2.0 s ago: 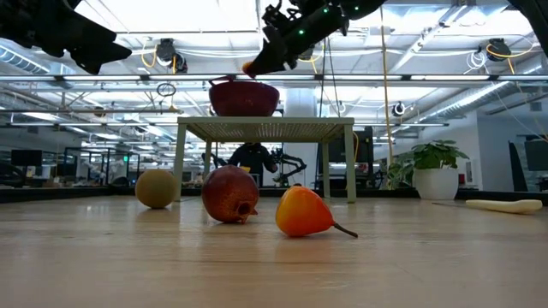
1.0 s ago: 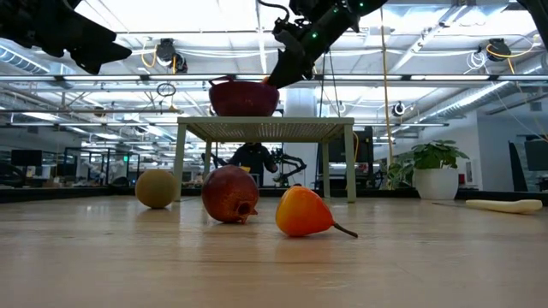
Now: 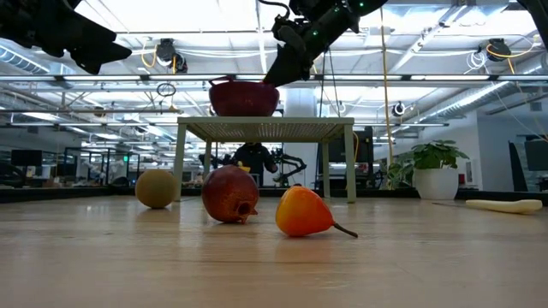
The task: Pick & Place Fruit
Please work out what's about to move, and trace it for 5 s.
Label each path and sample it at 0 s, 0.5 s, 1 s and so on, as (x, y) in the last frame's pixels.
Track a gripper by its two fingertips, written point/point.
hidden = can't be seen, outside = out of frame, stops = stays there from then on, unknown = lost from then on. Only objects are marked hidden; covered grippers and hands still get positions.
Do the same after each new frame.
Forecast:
robot's right gripper: (266, 82)/(270, 87) (261, 76)/(265, 80) (266, 53)/(267, 58) (277, 7)/(274, 14) outside outside outside/(238, 27) (285, 73)/(281, 100) (301, 147)/(298, 160) (285, 159)/(285, 170) (299, 187)/(298, 194)

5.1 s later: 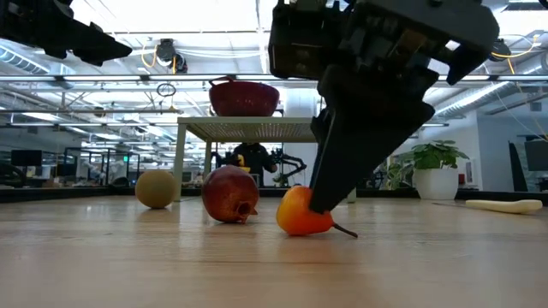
orange-red pear: (305, 211) (306, 210) (306, 211) (307, 211) (308, 211) (284, 89) hidden hidden hidden (261, 1) (259, 28)
robot's right gripper: (301, 189)/(299, 195) (275, 207)/(278, 212) (274, 221)/(278, 224) (290, 216)/(290, 221) (296, 218)/(297, 223) (272, 94)/(277, 112) outside outside outside outside (254, 19)/(255, 25)

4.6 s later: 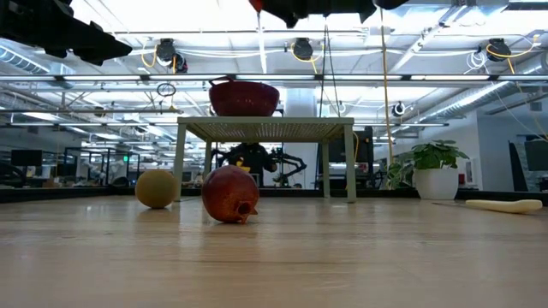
orange-red pear: (261, 1) (258, 35) (256, 69) (257, 80) hidden hidden hidden hidden hidden hidden hidden
robot's left gripper: (132, 49)/(115, 40) (133, 49)/(115, 39) (134, 41)/(117, 30) (134, 42)/(117, 31) (134, 42)/(117, 31) (134, 42)/(117, 31) (134, 42)/(117, 31) (134, 42)/(117, 31) (134, 42)/(117, 29) (128, 23)/outside (137, 5)/outside
robot's right gripper: outside (253, 31)/(254, 36) (248, 68)/(250, 71) (249, 75)/(250, 78) (251, 78)/(252, 82) (251, 79)/(253, 83) (250, 78)/(253, 84) (258, 24)/(258, 26) outside outside outside

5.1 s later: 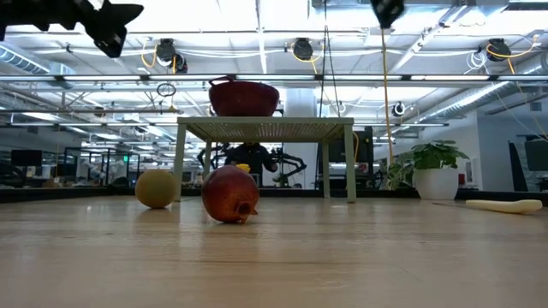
robot's left gripper: (143, 6)/outside outside outside outside (15, 24)/outside (55, 15)/outside outside outside outside outside/(8, 110) outside

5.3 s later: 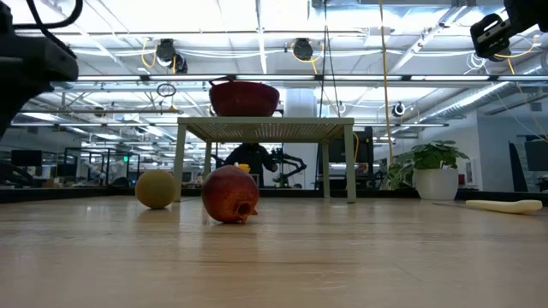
red pomegranate: hidden hidden hidden hidden hidden hidden (117, 57) hidden hidden hidden (226, 3)
robot's left gripper: outside outside outside outside outside outside/(20, 188) (162, 53)/(176, 22) outside outside outside (233, 10)/outside

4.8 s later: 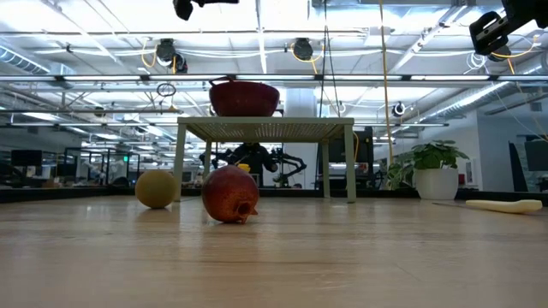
red pomegranate: hidden (229, 14) (235, 57) (232, 72) (230, 83) hidden hidden hidden hidden hidden hidden
robot's left gripper: outside (230, 26)/(245, 12) (236, 68)/(252, 59) (236, 90)/(250, 85) (234, 95)/(249, 89) (233, 97)/(251, 88) (225, 63)/(245, 47) (222, 11)/outside outside (199, 50)/(256, 14) (189, 126)/(255, 102)

